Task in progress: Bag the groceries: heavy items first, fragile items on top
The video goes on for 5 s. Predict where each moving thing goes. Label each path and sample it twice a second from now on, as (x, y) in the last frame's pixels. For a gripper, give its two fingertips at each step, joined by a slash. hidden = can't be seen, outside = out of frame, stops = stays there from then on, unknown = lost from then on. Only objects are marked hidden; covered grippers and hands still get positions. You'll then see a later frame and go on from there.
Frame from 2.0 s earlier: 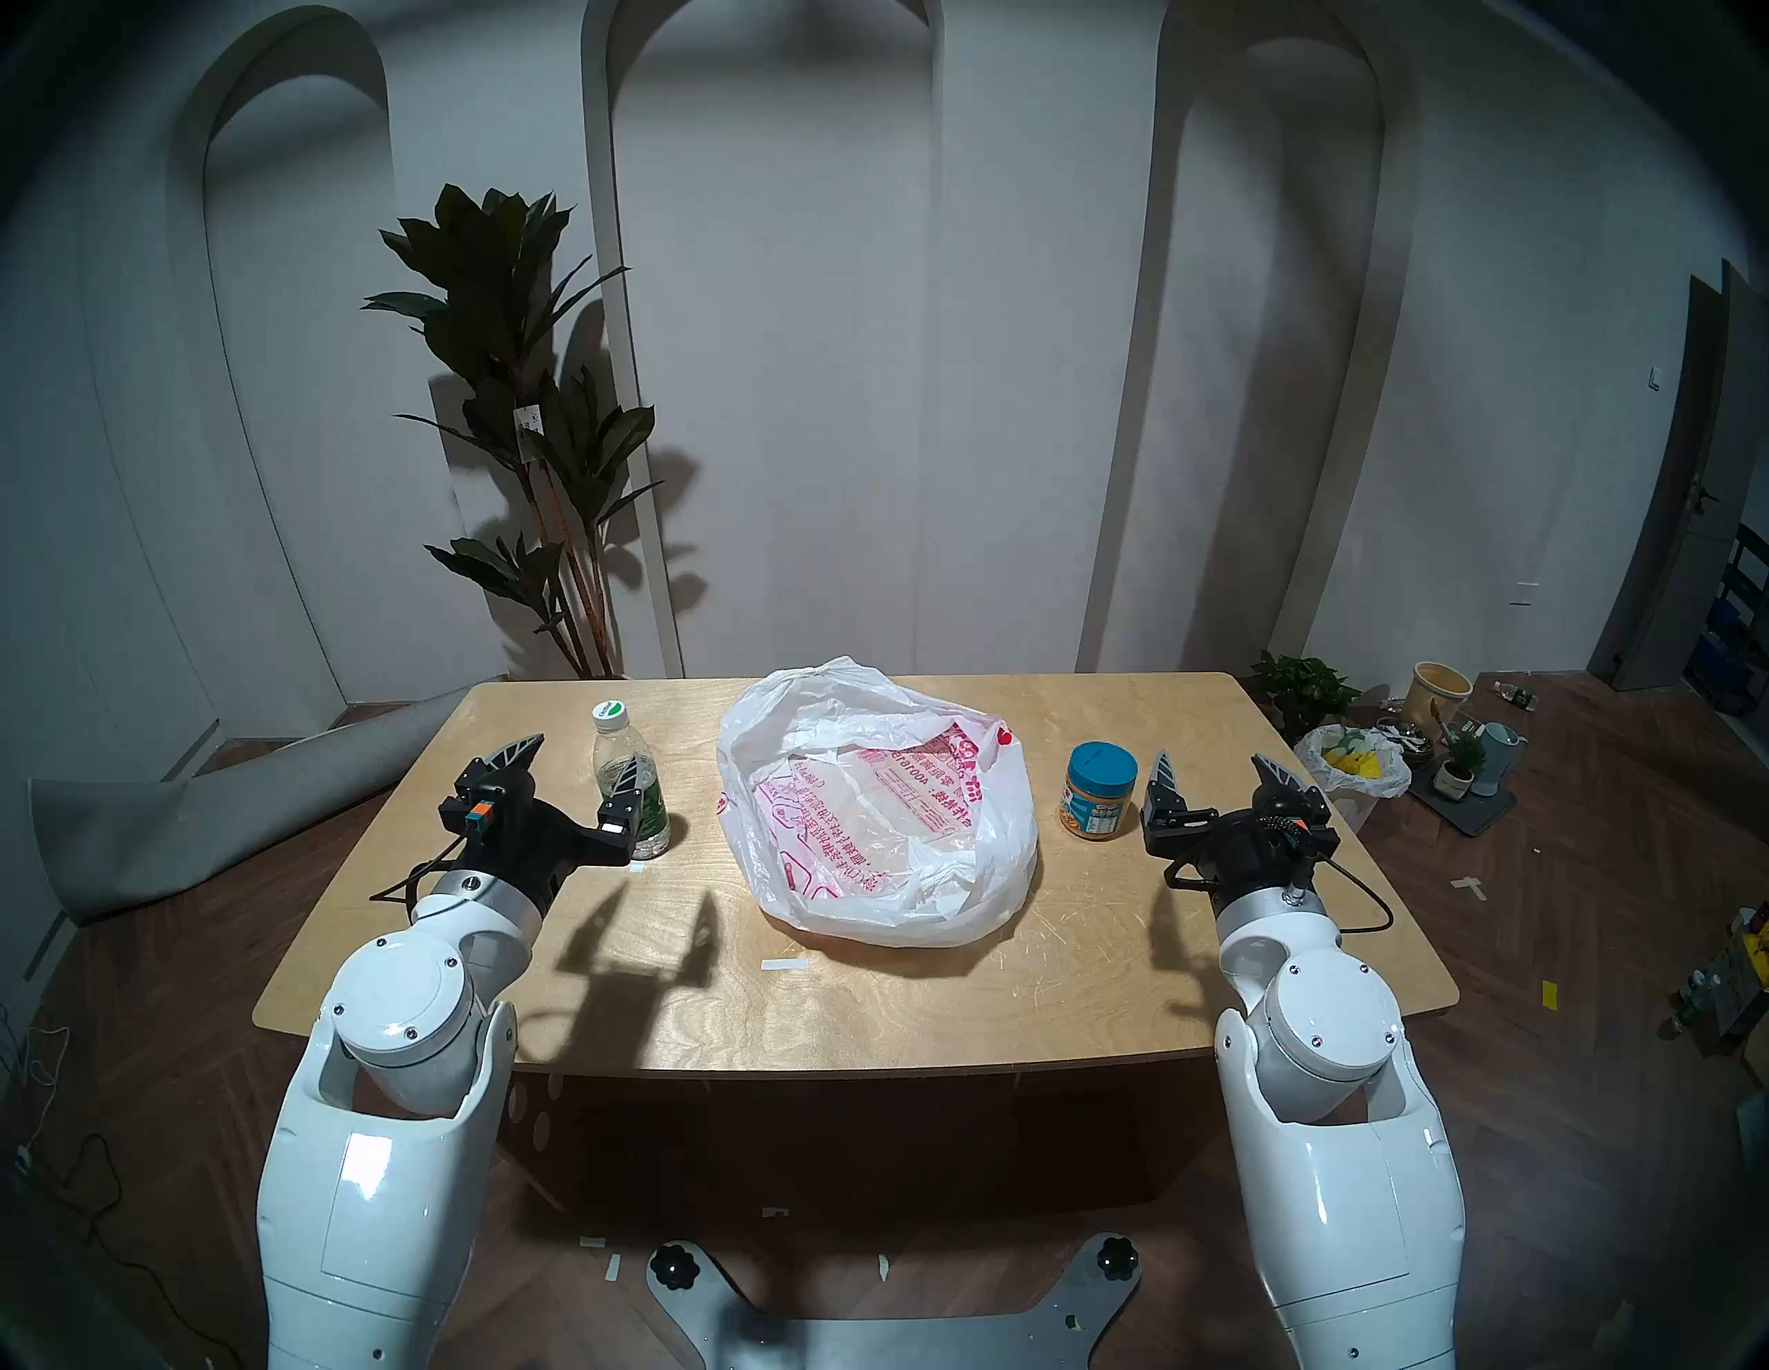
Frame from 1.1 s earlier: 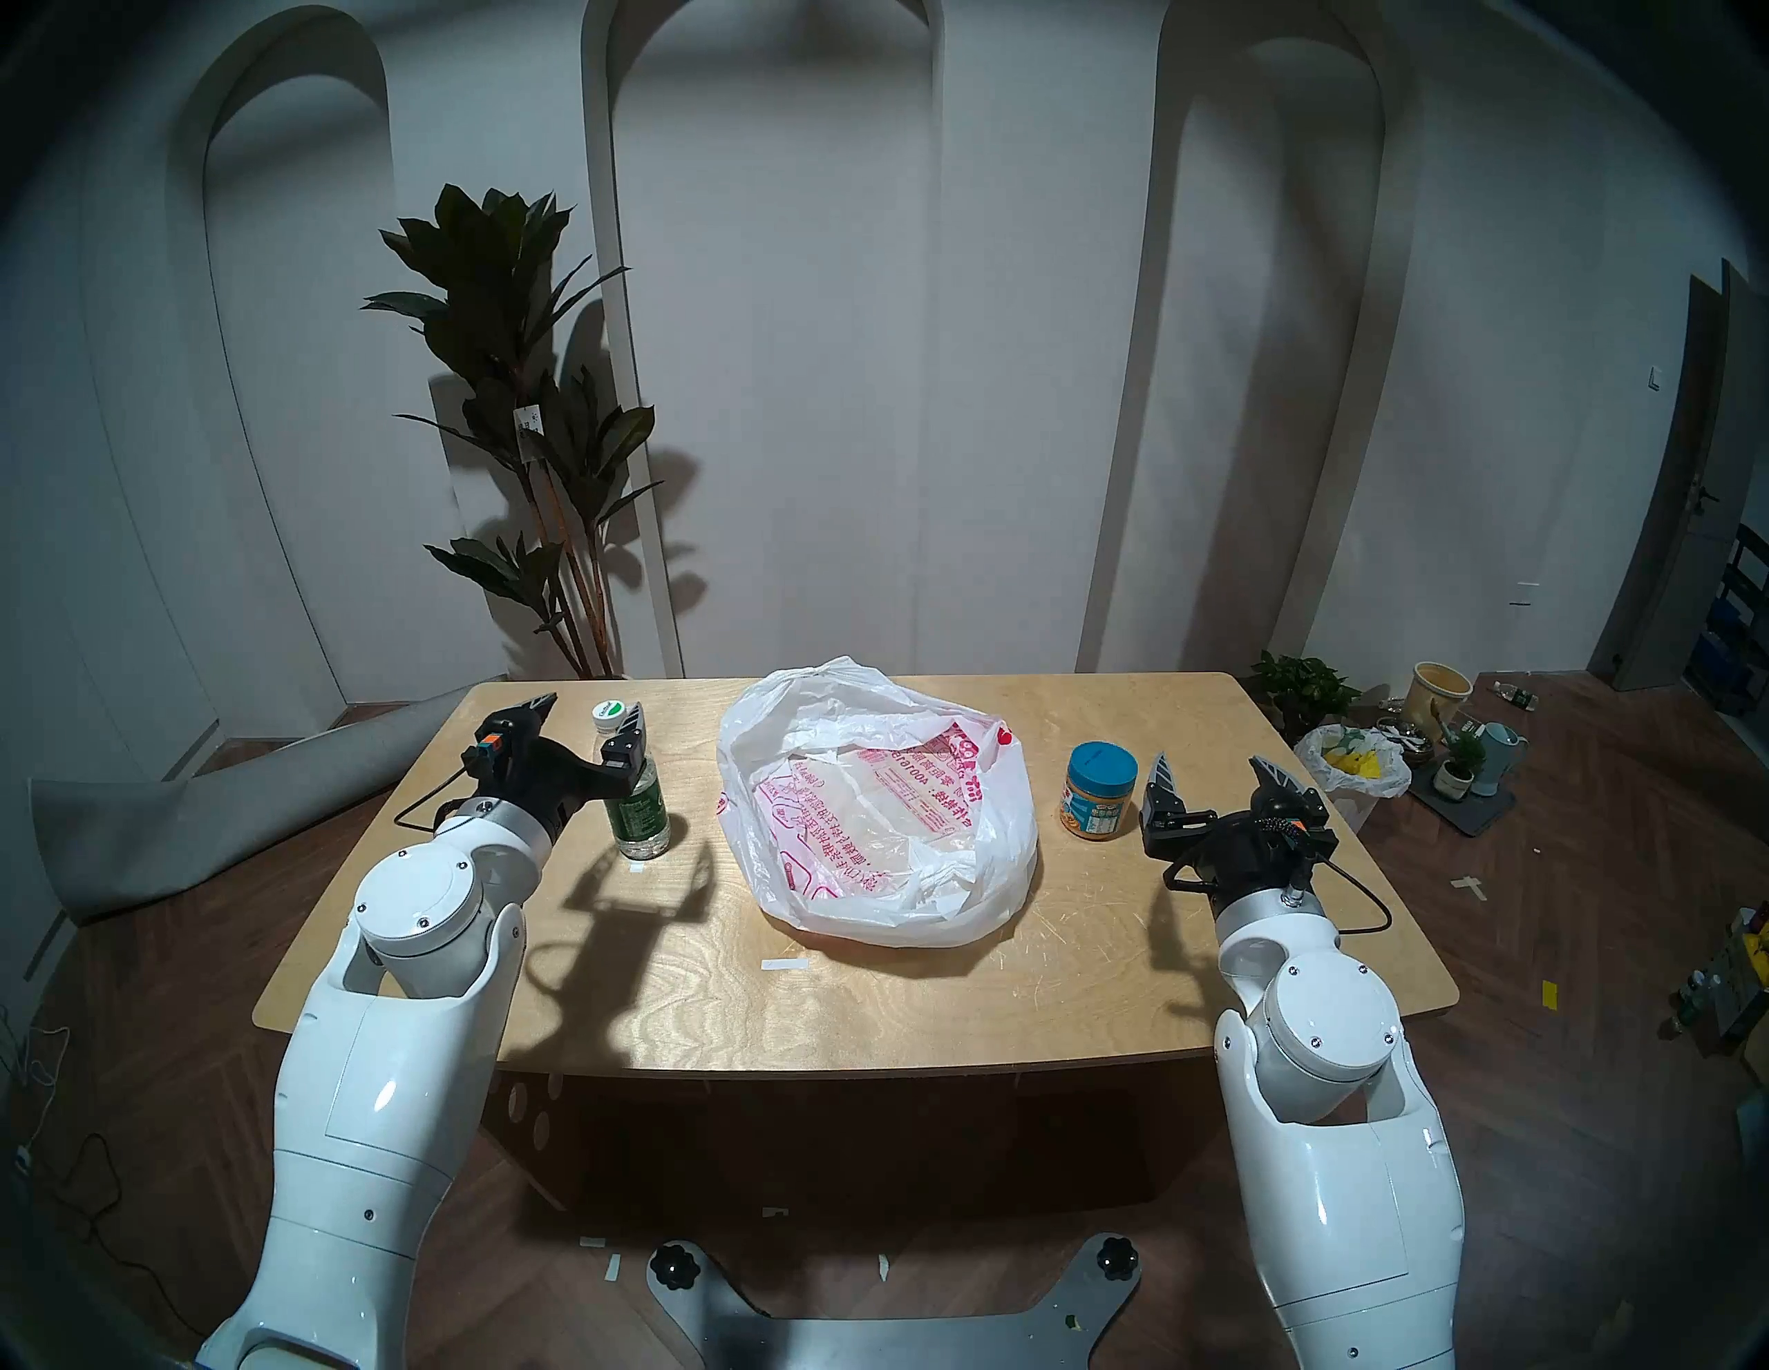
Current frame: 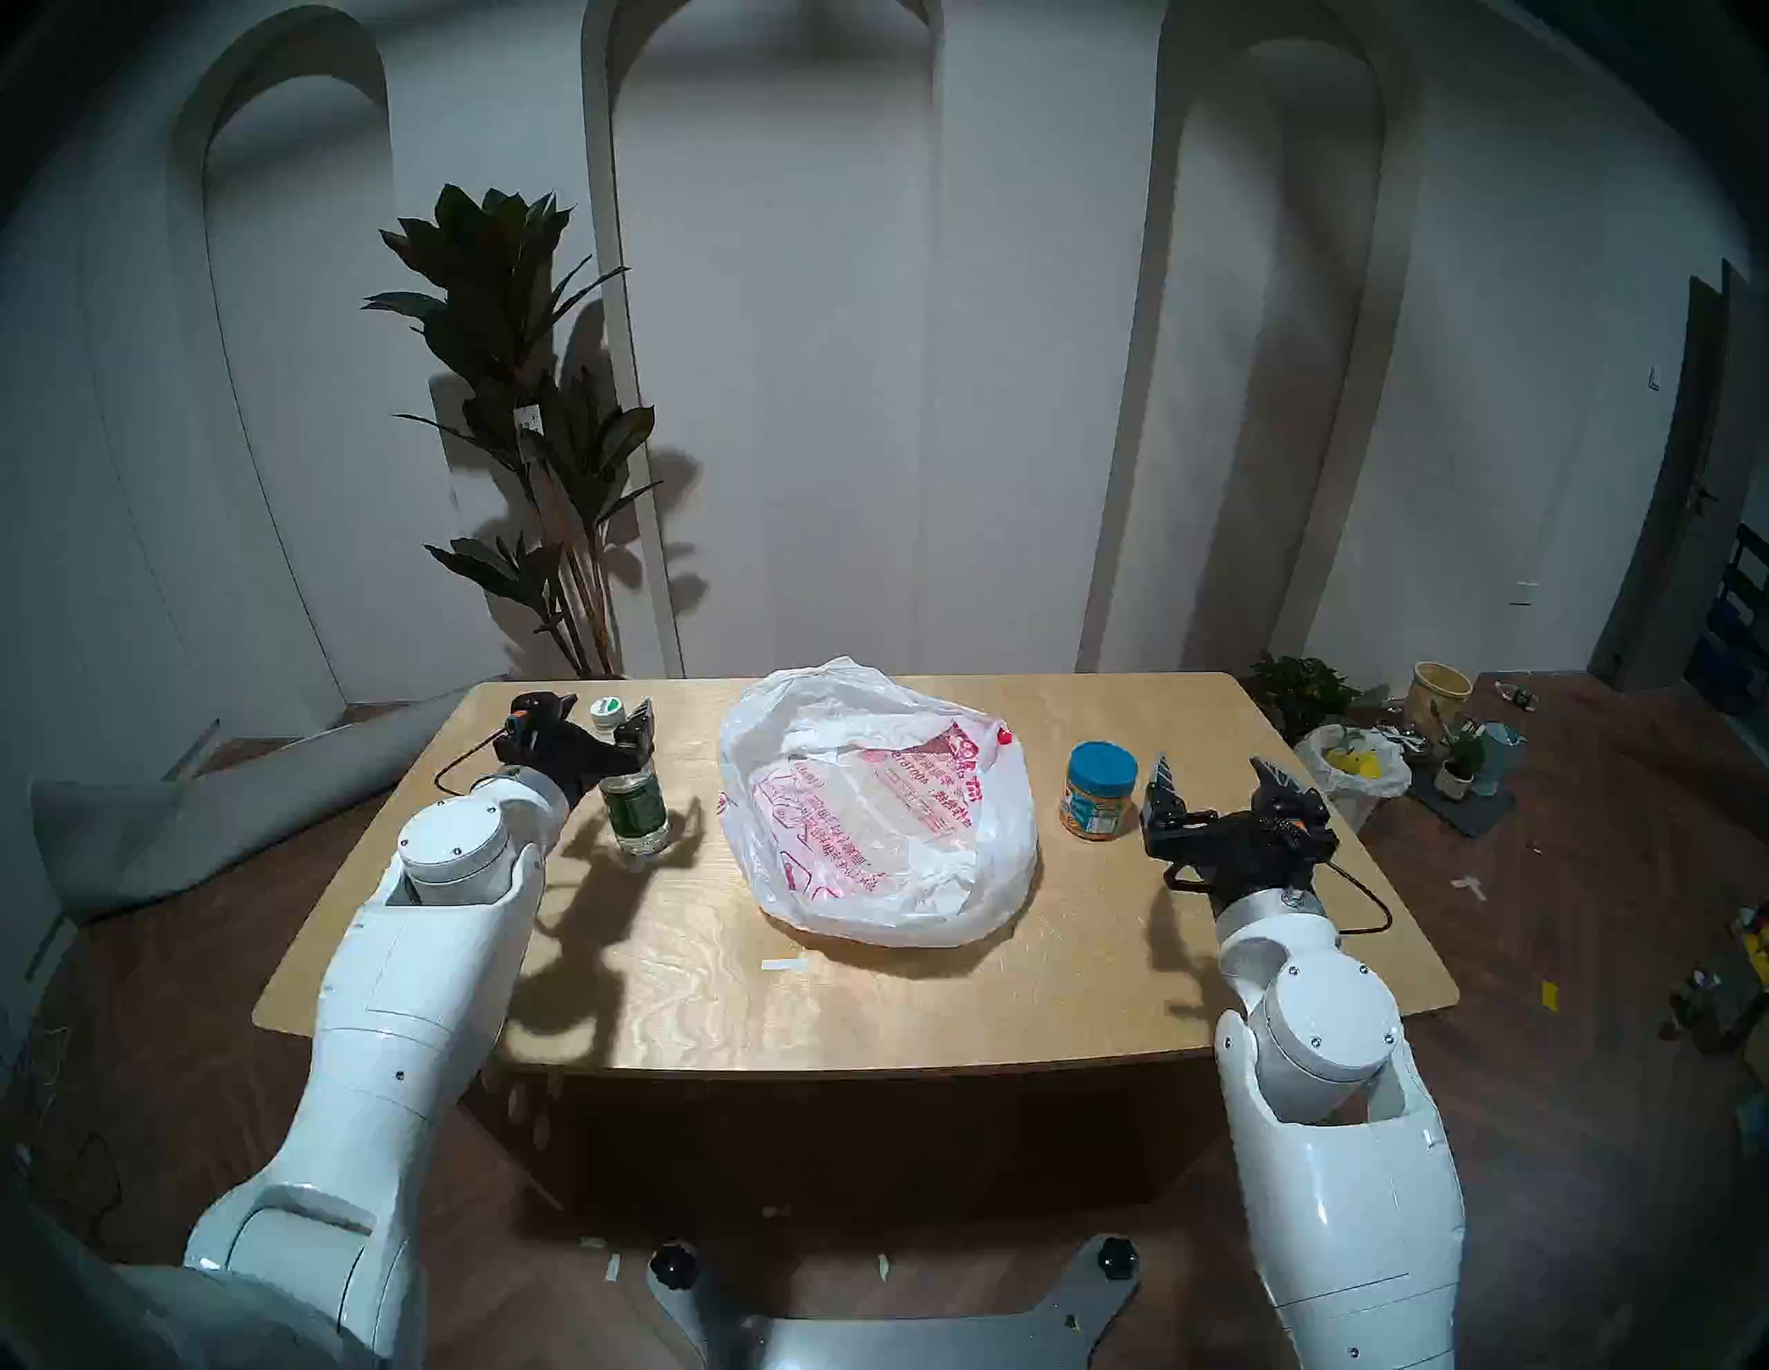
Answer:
water bottle with green label: (627, 779) (619, 762) (652, 690) (735, 655) (802, 690) (807, 707) (843, 751) (824, 771) (827, 785) stops
robot's left gripper: (579, 693)/(647, 699) (610, 675)/(633, 677) (657, 601)/(679, 607) (761, 559)/(779, 571) (829, 600)/(845, 608) (833, 620)/(850, 630) (871, 667)/(887, 677) (850, 702)/(866, 712) (857, 706)/(877, 719) (840, 685)/(889, 725) (748, 520)/(805, 560)

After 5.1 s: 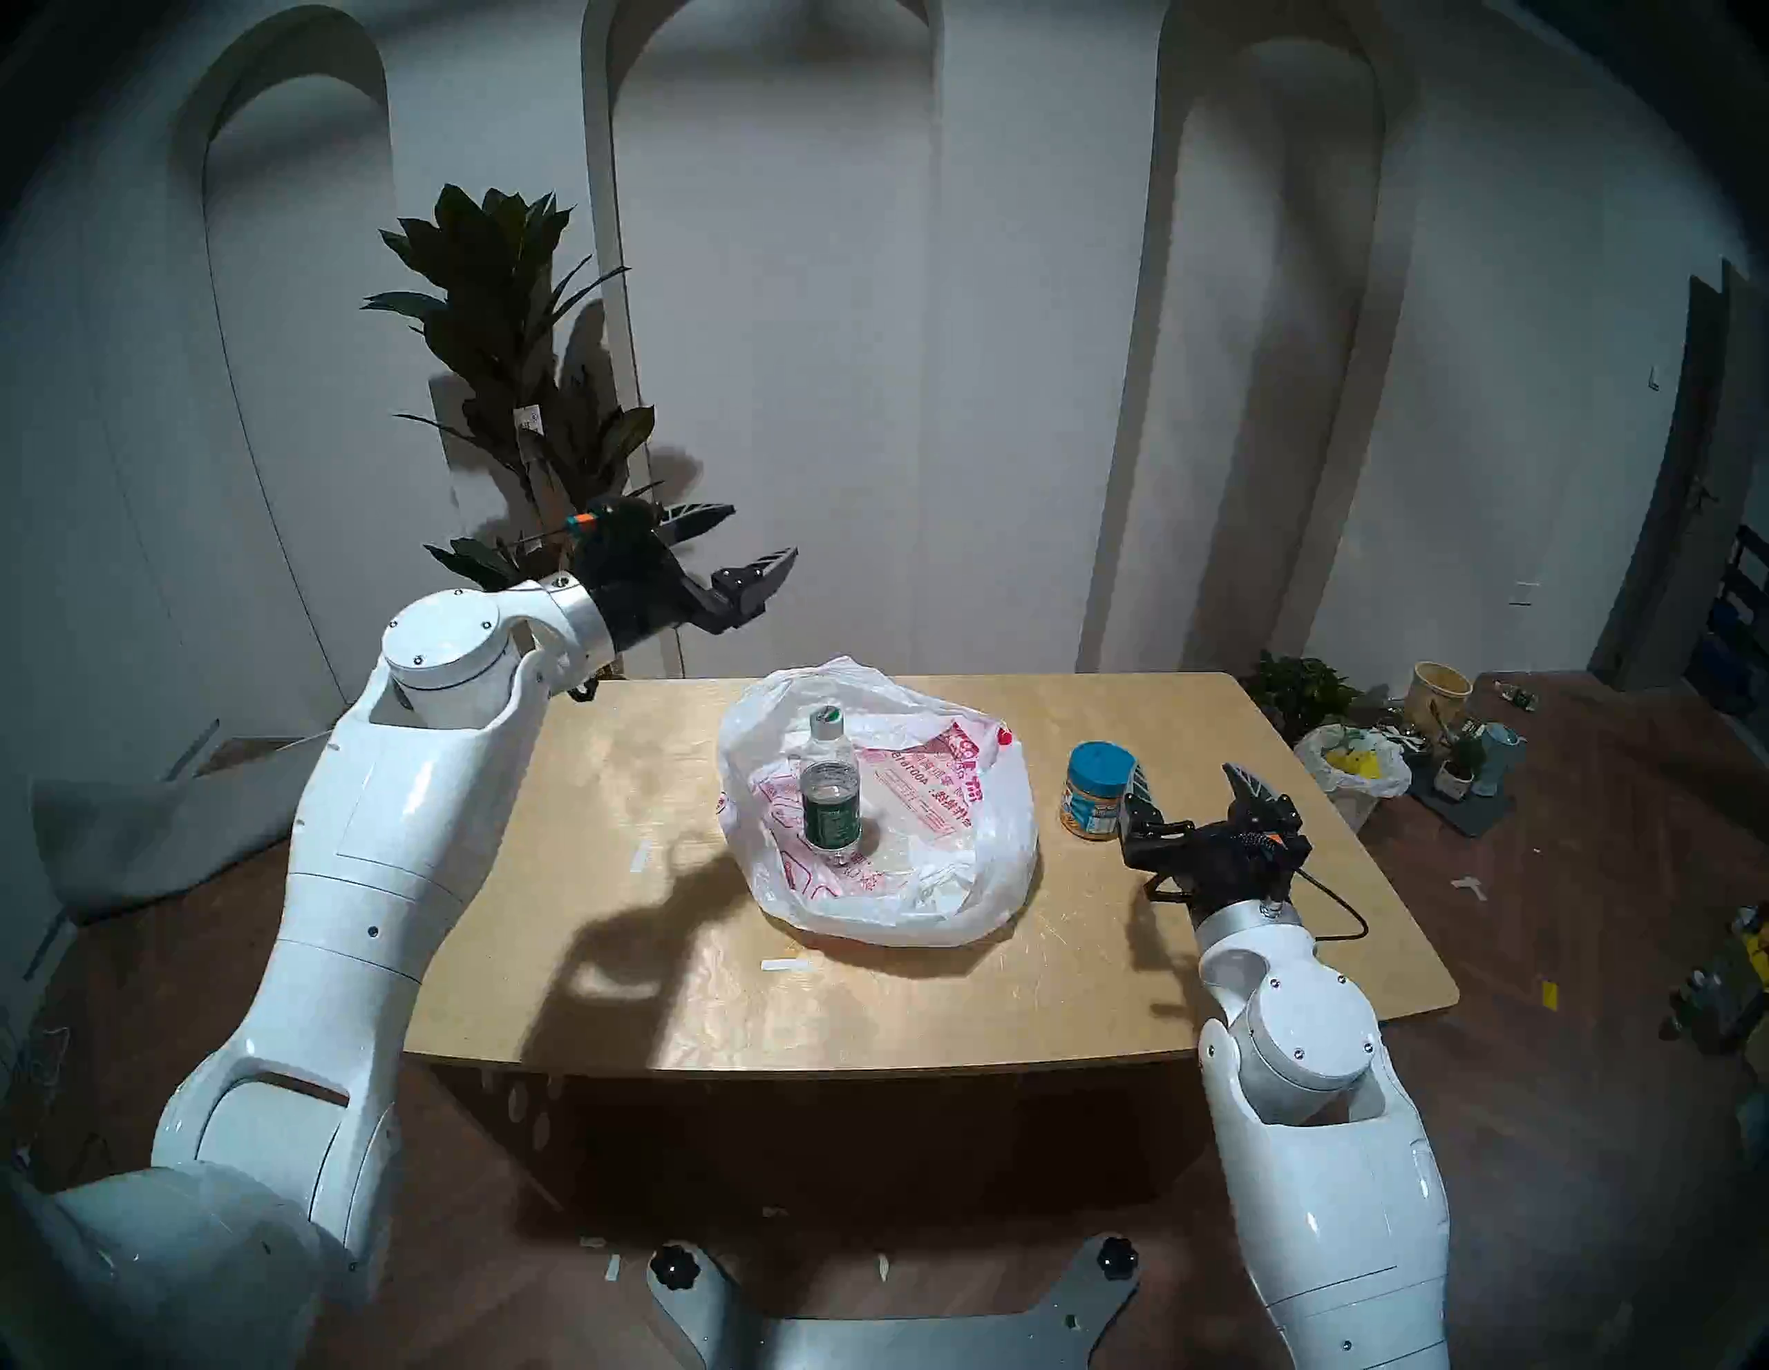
jar with blue lid: (1097, 790) (1097, 790) (1097, 790) (1092, 779) (1089, 773) (1089, 773) (1091, 767) (1072, 692) (974, 623) (915, 679) (920, 724)
robot's left gripper: (737, 505)/(796, 544) (719, 505)/(782, 541) (712, 510)/(777, 544) (706, 512)/(773, 544) stops
robot's right gripper: (1220, 769)/(1136, 767) (1225, 733)/(1145, 731) (1177, 779)/(1106, 776) (1146, 767)/(1079, 767) (1117, 767)/(1054, 770) (1107, 760)/(1045, 764) (1099, 752)/(1058, 751) (1082, 682)/(1041, 680) (985, 577)/(941, 580) (906, 654)/(862, 659) (944, 726)/(901, 730)

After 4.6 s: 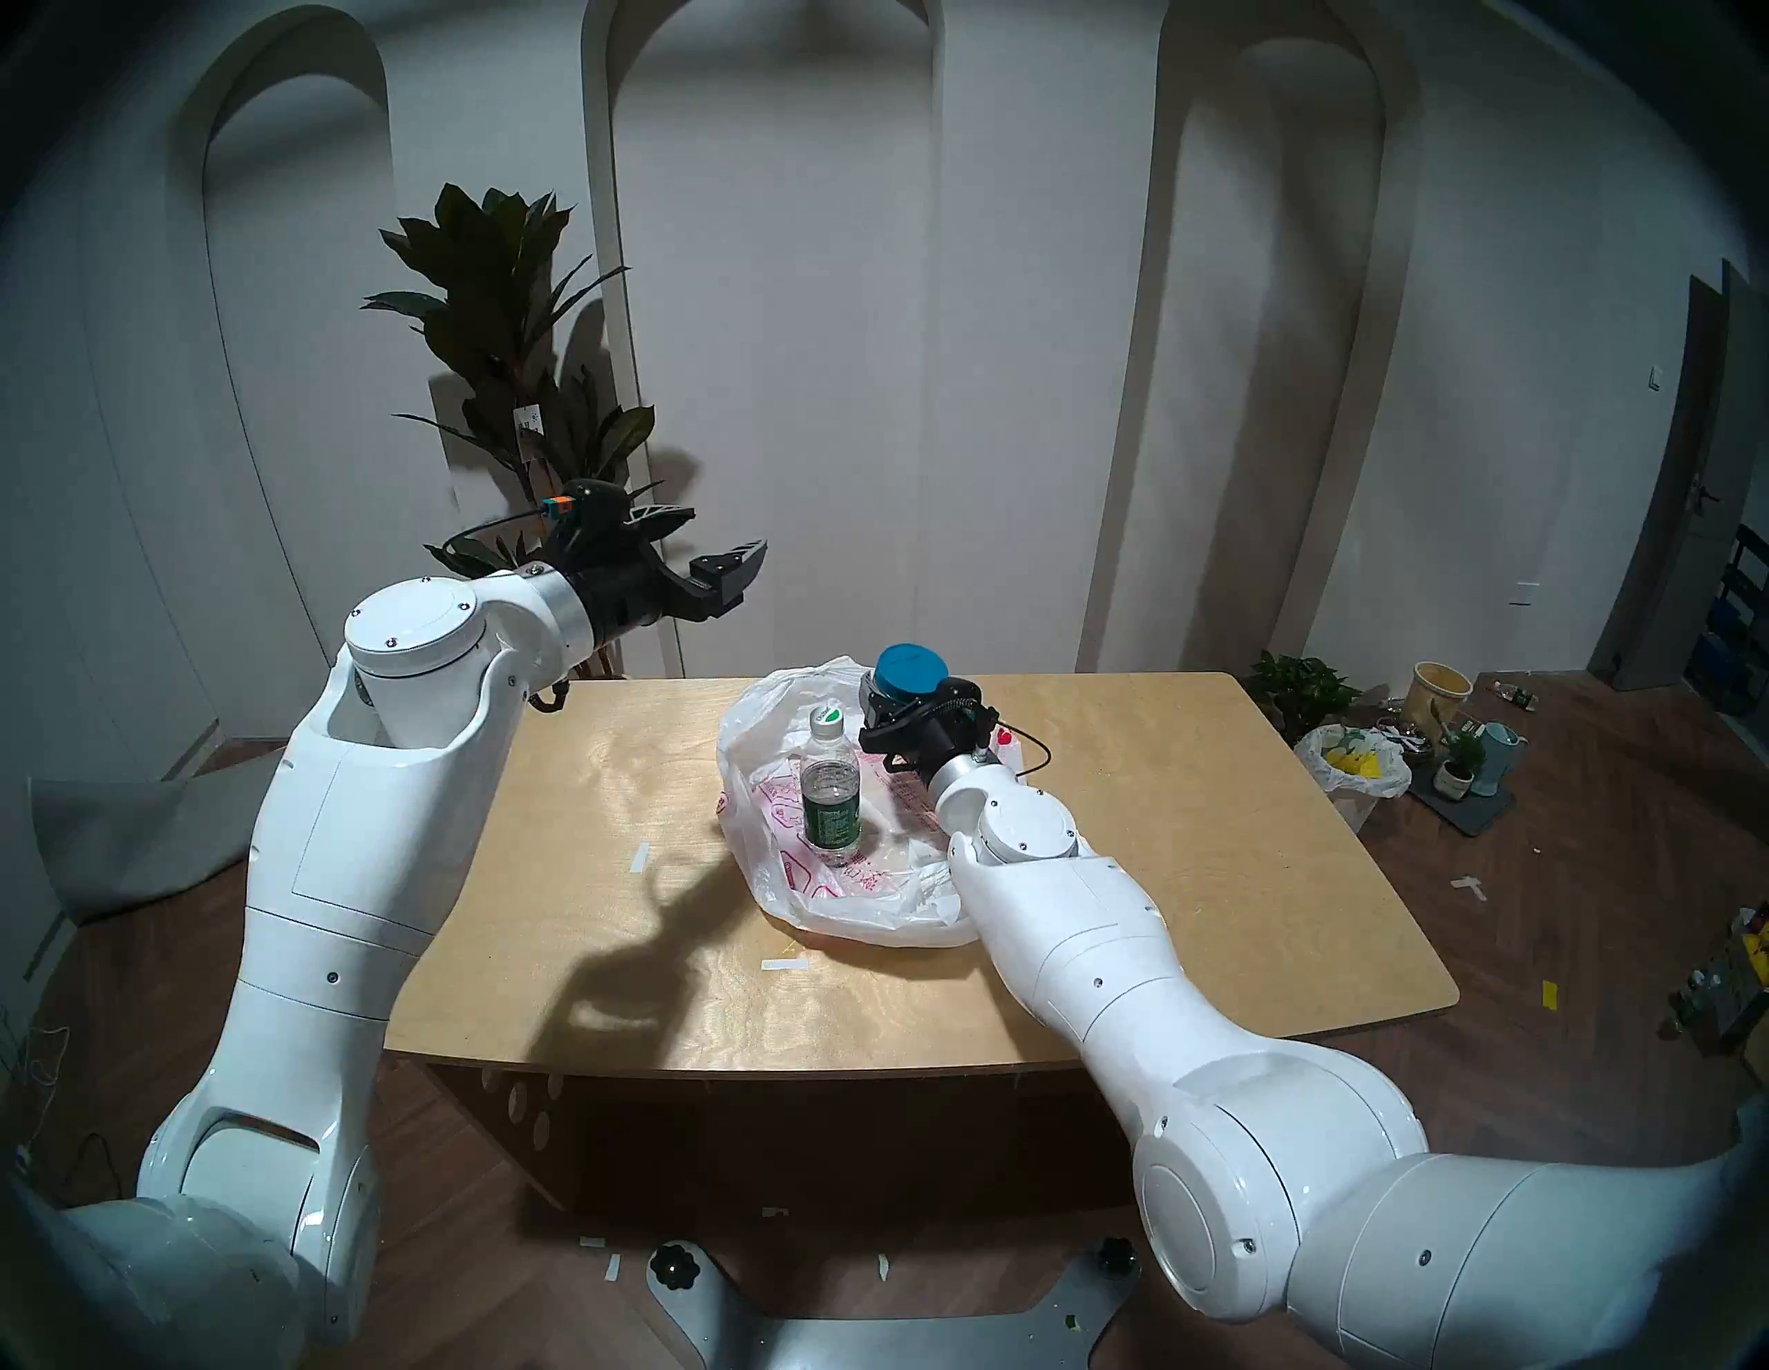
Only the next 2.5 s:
jar with blue lid: (907, 696) (923, 731) (940, 765) (953, 792) stops
robot's right gripper: (909, 668)/(865, 673) (956, 749)/(913, 753) (976, 772)/(933, 776) (954, 757)/(894, 768) (925, 621)/(857, 629) (1007, 437)/(929, 439)

